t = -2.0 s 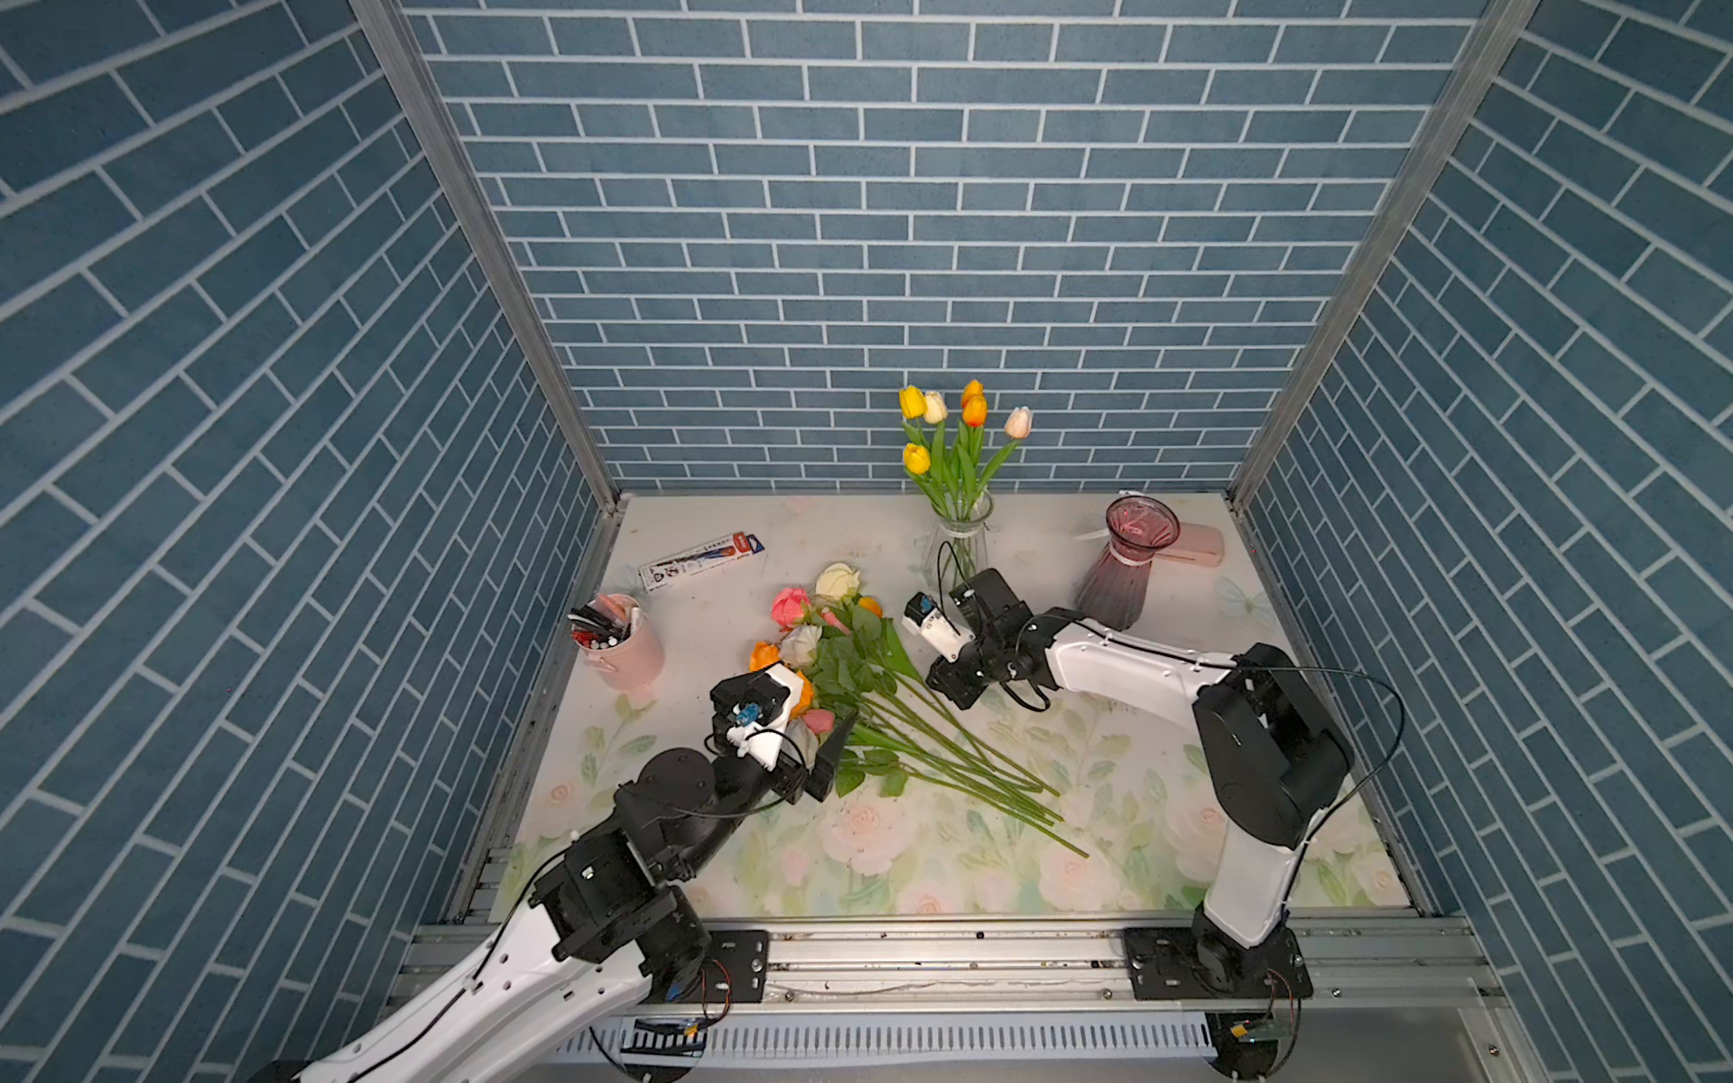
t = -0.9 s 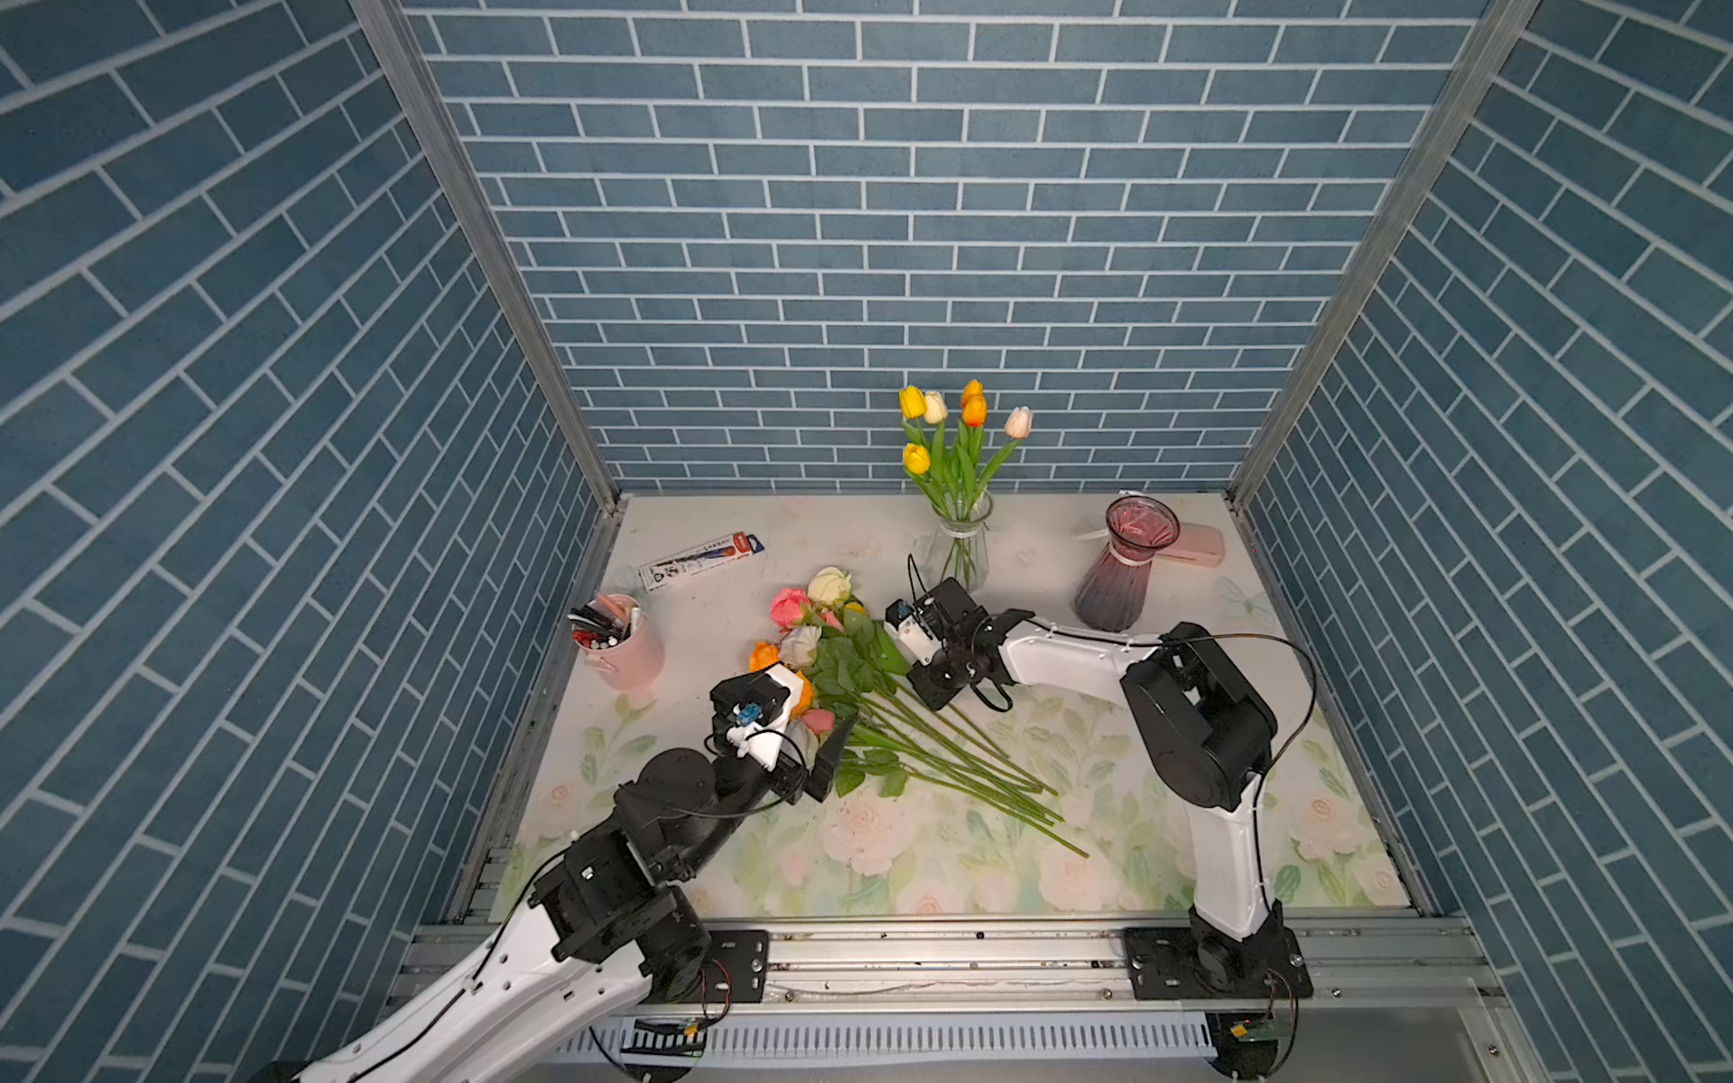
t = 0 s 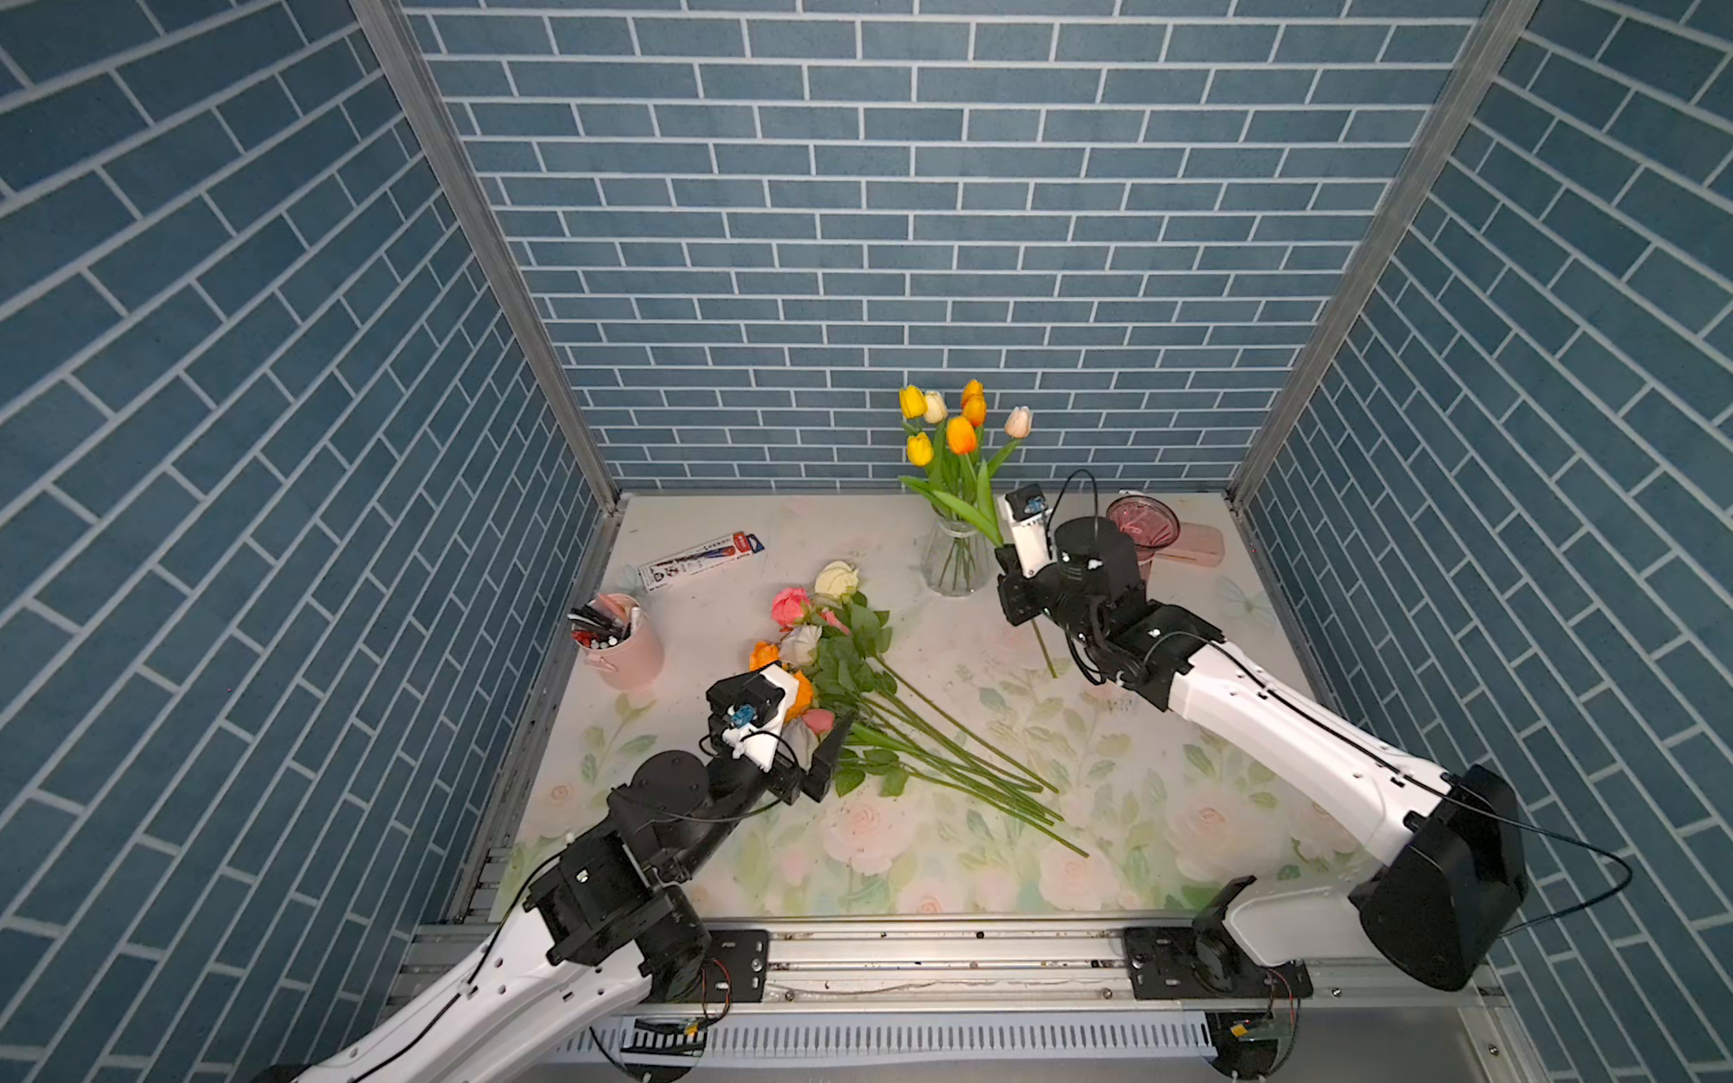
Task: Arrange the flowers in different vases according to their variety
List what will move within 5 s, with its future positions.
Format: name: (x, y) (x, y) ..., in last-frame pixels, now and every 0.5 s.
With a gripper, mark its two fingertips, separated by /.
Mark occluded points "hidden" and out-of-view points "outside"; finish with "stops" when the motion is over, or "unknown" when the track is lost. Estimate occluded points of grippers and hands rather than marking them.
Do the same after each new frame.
orange tulip: (988, 525) (1021, 376) (953, 357) (959, 414) (957, 454) (952, 487) (948, 514) stops
pink tulip: (894, 745) (894, 745) (894, 745) (894, 745) (894, 745) (894, 745) (894, 745) (894, 745) (894, 745) (894, 745) (906, 691)
robot's right gripper: (999, 552)/(1001, 551) (1015, 420)/(1017, 419) (954, 381)/(956, 381) (960, 434)/(962, 433) (963, 447)/(975, 443) (988, 515)/(1000, 508) (940, 706)/(947, 697) (930, 766)/(935, 756) (929, 759)/(934, 748) (928, 754)/(928, 751) (926, 699)/(927, 697)

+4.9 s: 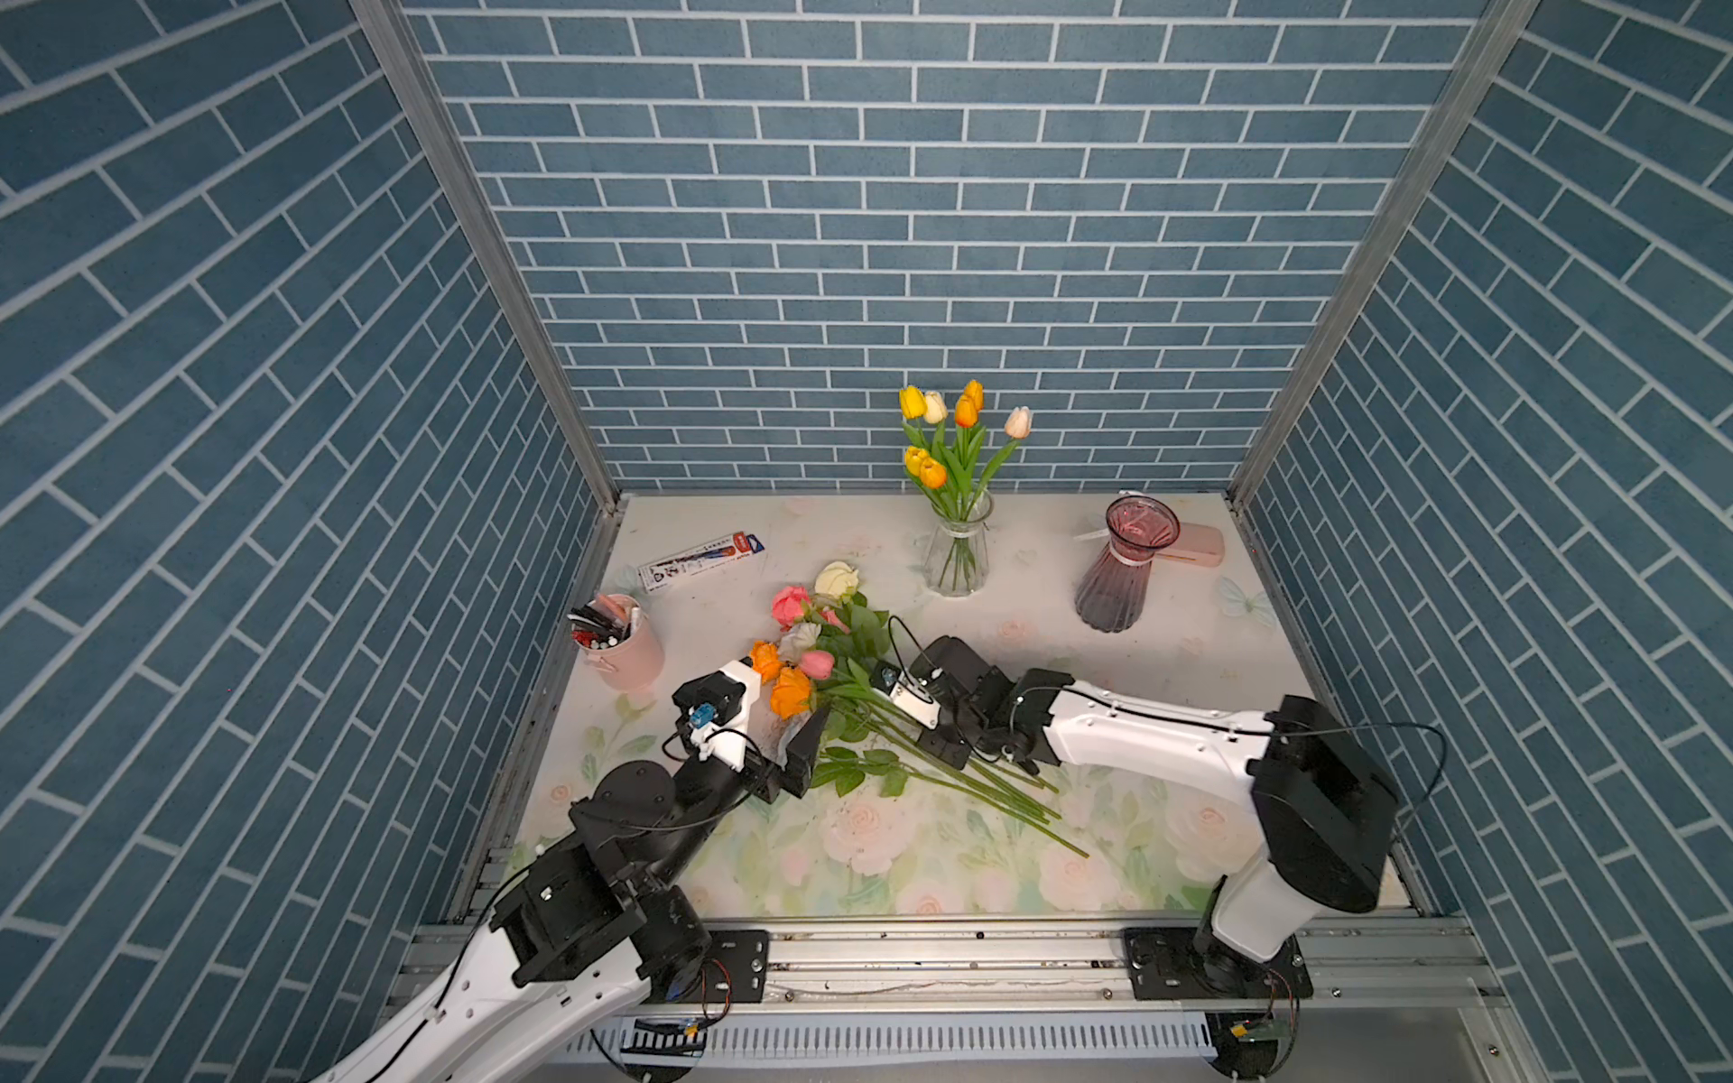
pink tulip: (888, 715) (1017, 536) (1042, 371) (984, 396) (958, 467) (954, 486) stops
cream rose: (902, 666) (902, 666) (902, 666) (902, 666) (902, 666) (902, 666) (902, 666) (902, 666) (902, 666) (900, 663) (924, 610)
robot's left gripper: (753, 661)/(829, 704) (724, 660)/(804, 699) (732, 660)/(811, 699) (734, 660)/(813, 699) (740, 659)/(818, 699) (747, 660)/(825, 700) (790, 654)/(860, 705) (796, 673)/(862, 727) stops
robot's right gripper: (925, 717)/(926, 715) (1028, 574)/(1030, 573) (1027, 398)/(1030, 397) (969, 422)/(971, 421) (960, 457)/(969, 454) (970, 475)/(982, 470) (954, 588)/(966, 577) (941, 695)/(955, 680) (915, 704)/(929, 689) (908, 690)/(909, 689) (925, 645)/(927, 643)

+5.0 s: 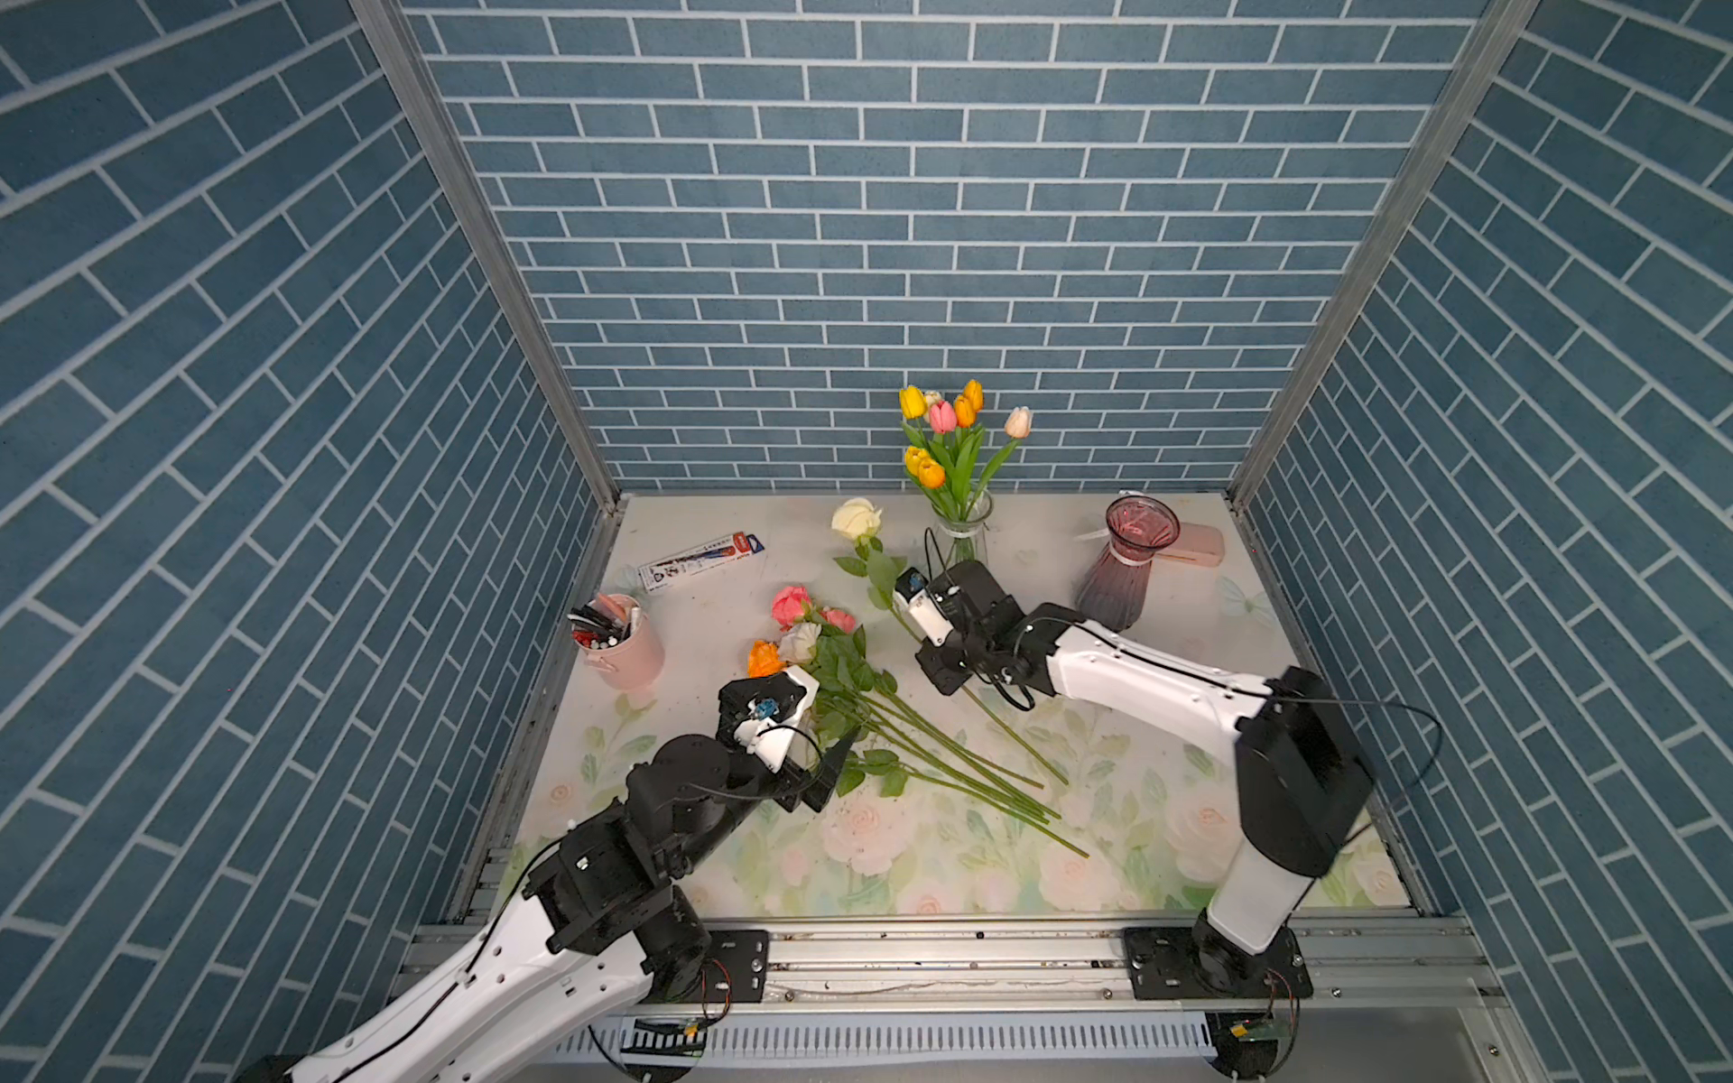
cream rose: (915, 617) (1043, 505) (1202, 383) (1299, 288) (1230, 330) (1179, 441) stops
robot's right gripper: (925, 652)/(926, 651) (981, 620)/(982, 619) (1166, 494)/(1169, 494) (1213, 385)/(1216, 385) (1171, 406)/(1174, 406) (1157, 453)/(1177, 453) (1084, 521)/(1102, 516) (949, 694)/(959, 683) (903, 726)/(911, 713) stops

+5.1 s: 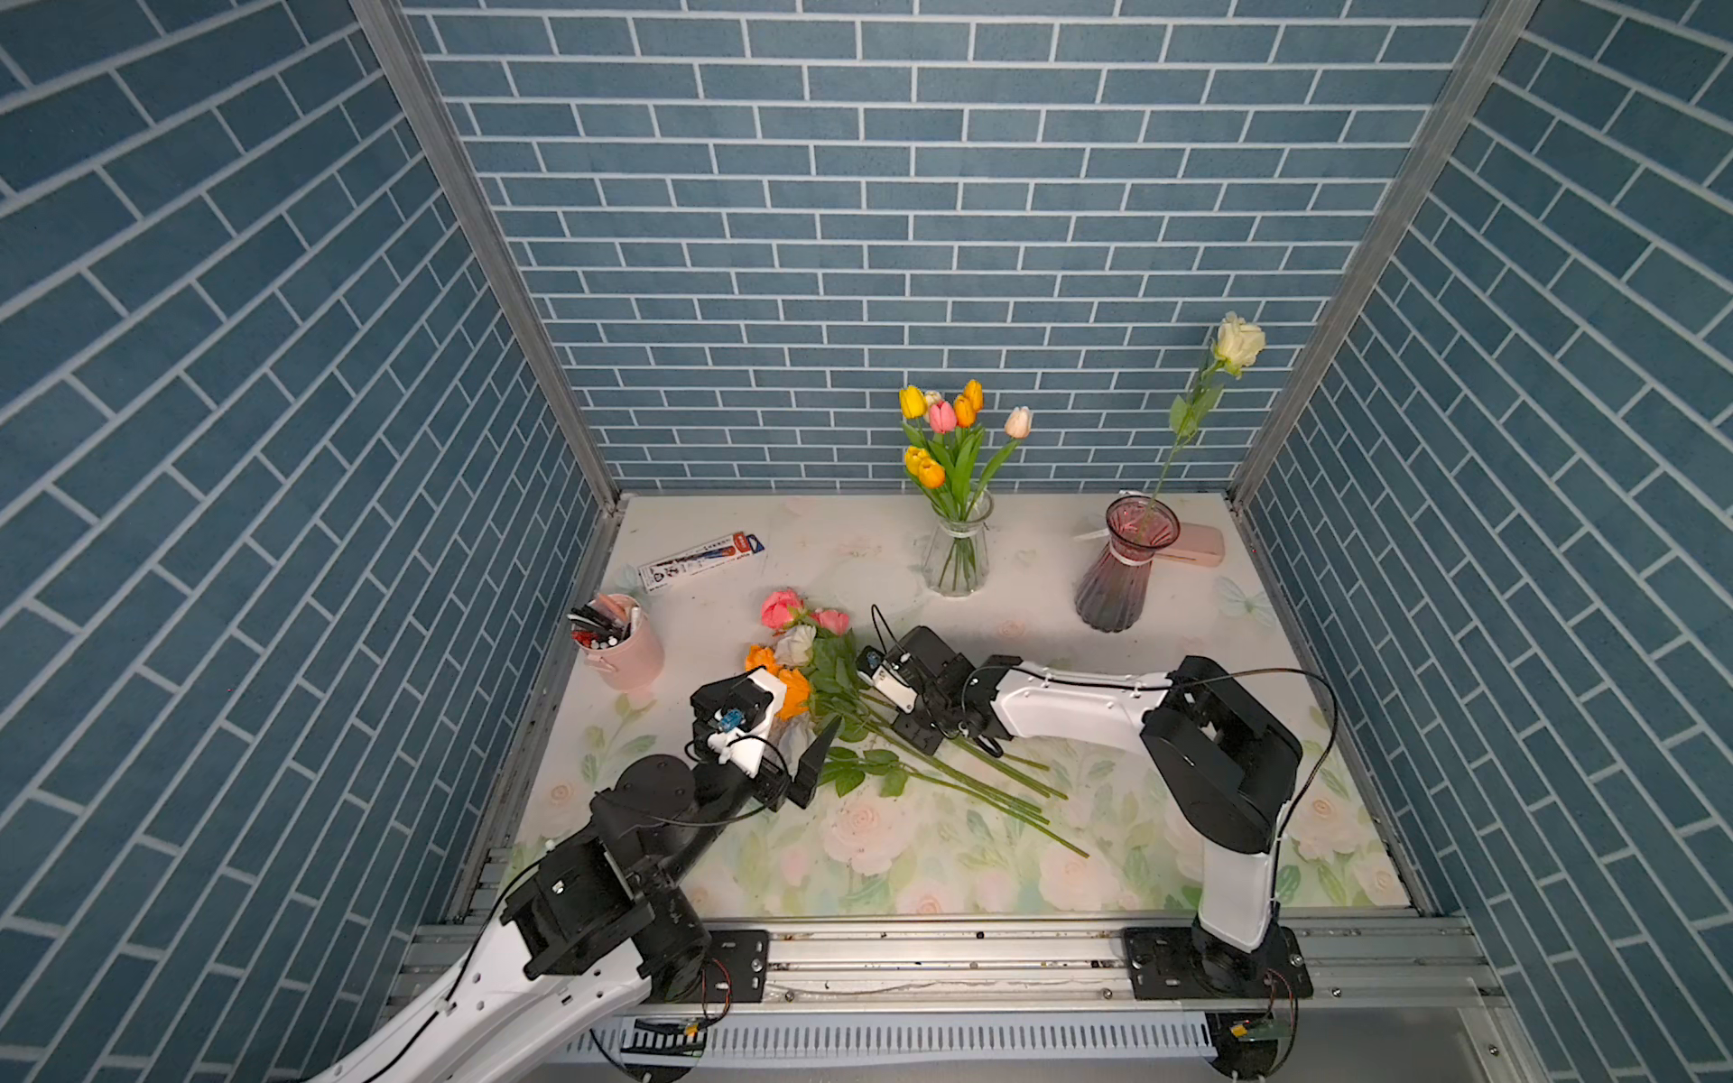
deep pink rose: (866, 693) (873, 662) (919, 546) (1189, 393) (1364, 256) (1279, 318) (1205, 387) (1209, 452) (1227, 450) stops
robot's right gripper: (905, 714)/(907, 712) (907, 684)/(909, 682) (949, 623)/(952, 621) (1135, 507)/(1139, 507) (1236, 379)/(1241, 380) (1176, 409)/(1180, 410) (1158, 467)/(1169, 469) (1127, 519)/(1154, 517) (967, 661)/(981, 648) (900, 713)/(912, 698) (900, 704)/(911, 692)

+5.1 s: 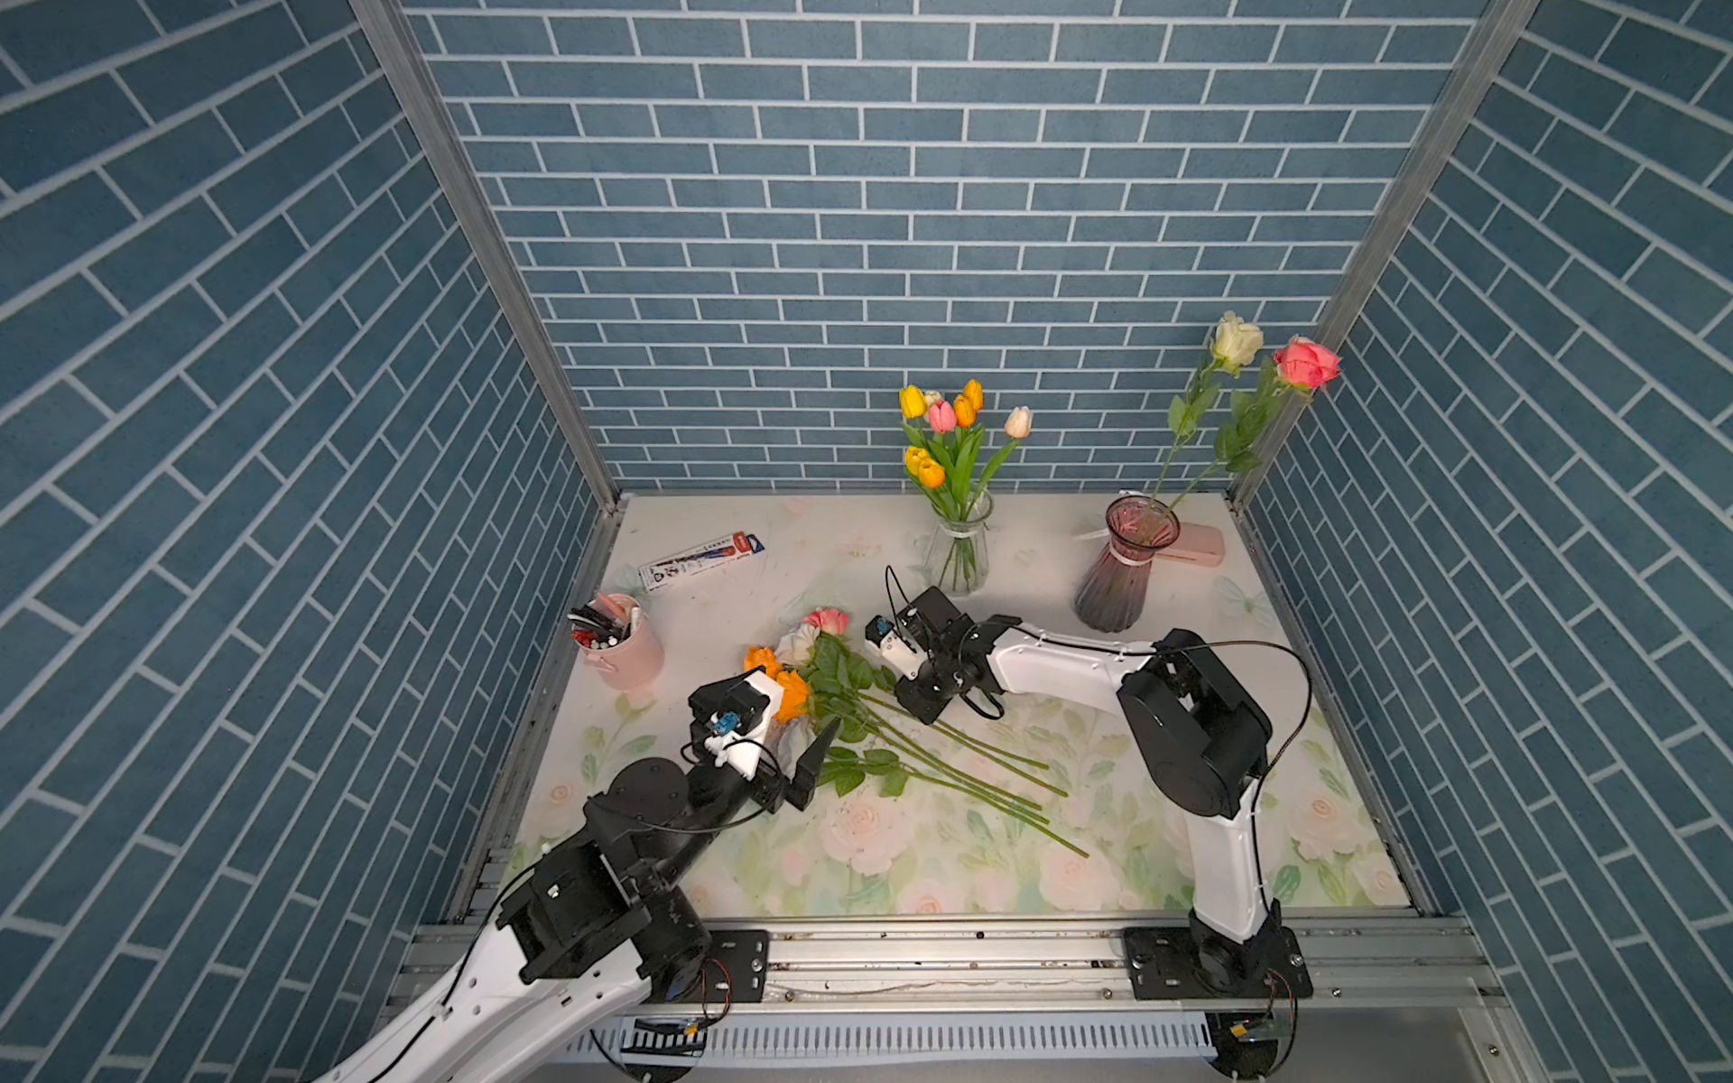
salmon pink rose: (896, 688) (896, 685) (972, 579) (1066, 462) (1245, 308) (1183, 378) (1132, 442) (1092, 489) stops
robot's right gripper: (901, 703)/(909, 693) (903, 699)/(905, 697) (913, 624)/(914, 622) (1052, 513)/(1056, 512) (1213, 364)/(1217, 364) (1166, 426)/(1169, 426) (1144, 485)/(1162, 486) (1105, 557)/(1119, 554) (949, 695)/(957, 685) (902, 717)/(911, 702) (887, 729)/(896, 714)

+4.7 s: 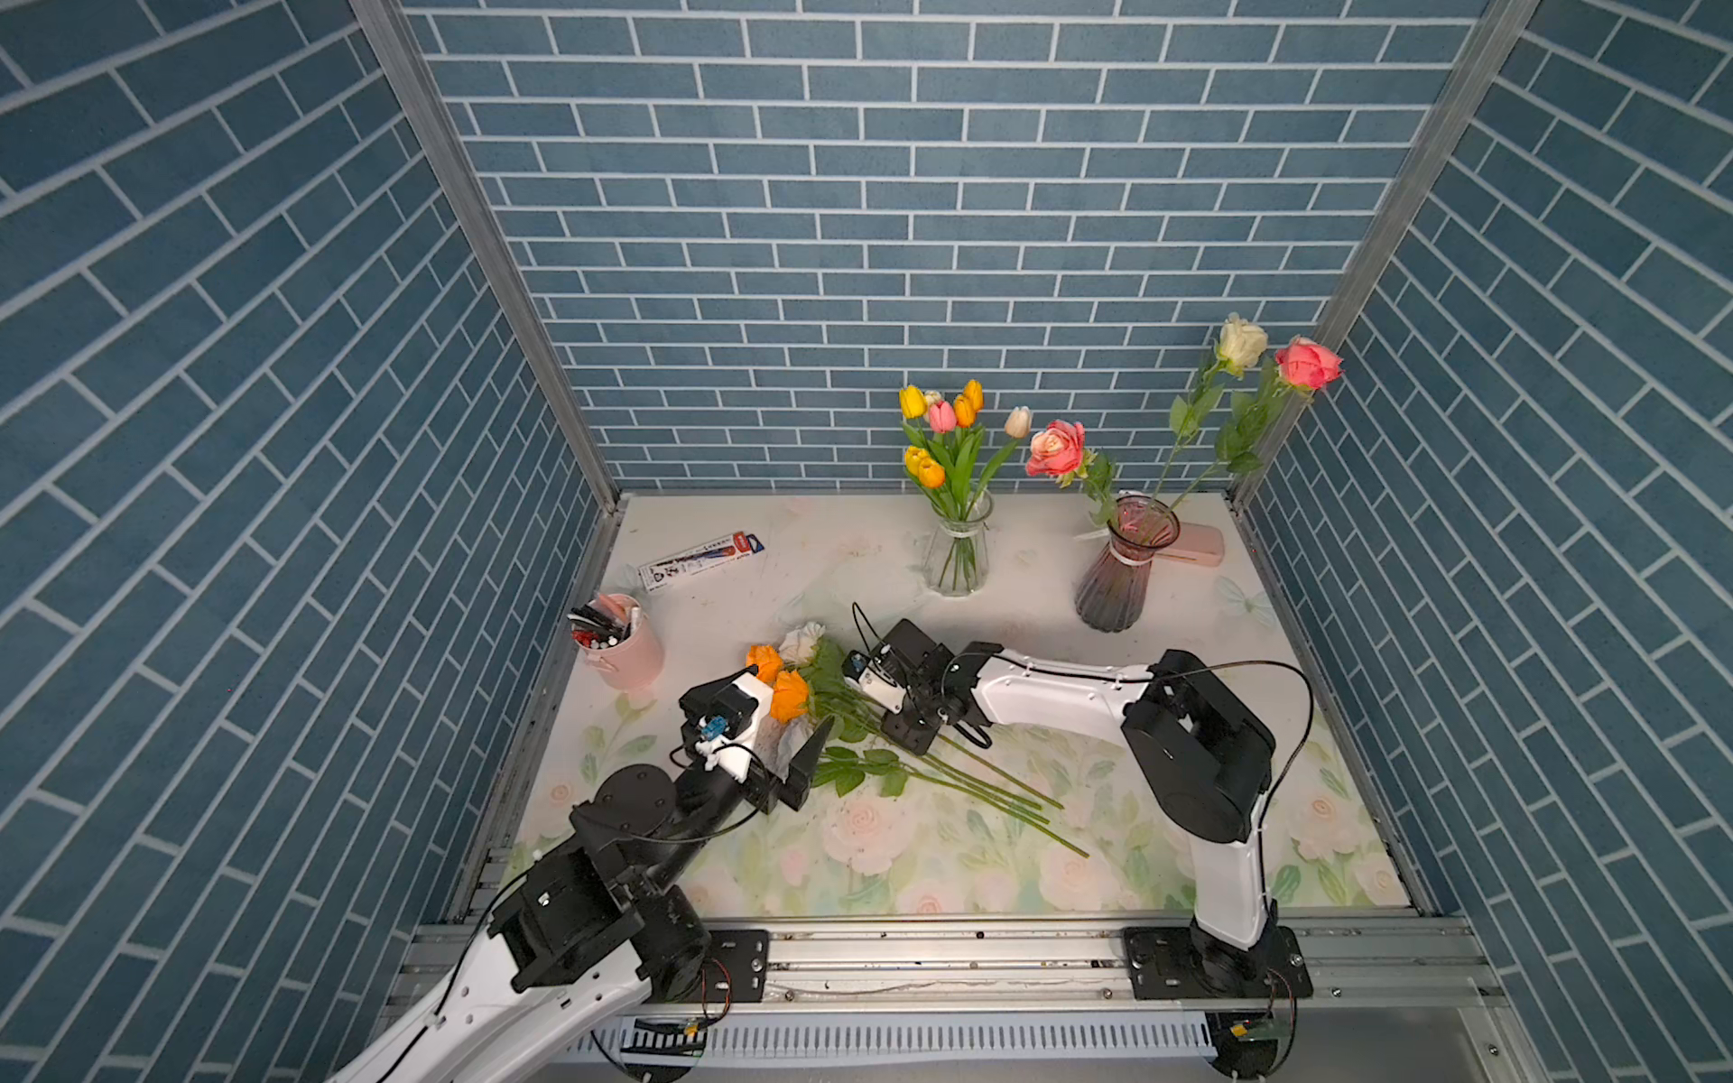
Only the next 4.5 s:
orange rose: (869, 715) (872, 707) (872, 707) (879, 689) (880, 685) (878, 689) (879, 684) (888, 668) (894, 661) (876, 642)
white rose: (880, 717) (877, 712) (877, 710) (880, 707) (883, 707) (881, 707) (888, 702) (899, 683) (902, 673) (880, 651)
robot's left gripper: (759, 669)/(831, 719) (758, 669)/(831, 719) (758, 669)/(831, 719) (758, 669)/(831, 719) (758, 669)/(831, 719) (758, 669)/(831, 719) (758, 668)/(831, 719) (757, 669)/(831, 719) (757, 669)/(831, 719) (779, 657)/(853, 687)
robot's right gripper: (893, 729)/(902, 714) (888, 725)/(897, 709) (886, 713)/(895, 697) (895, 708)/(903, 693) (895, 703)/(903, 689) (896, 698)/(904, 682) (895, 690)/(899, 682) (917, 693)/(917, 692) (919, 661)/(920, 660) (904, 647)/(904, 646)

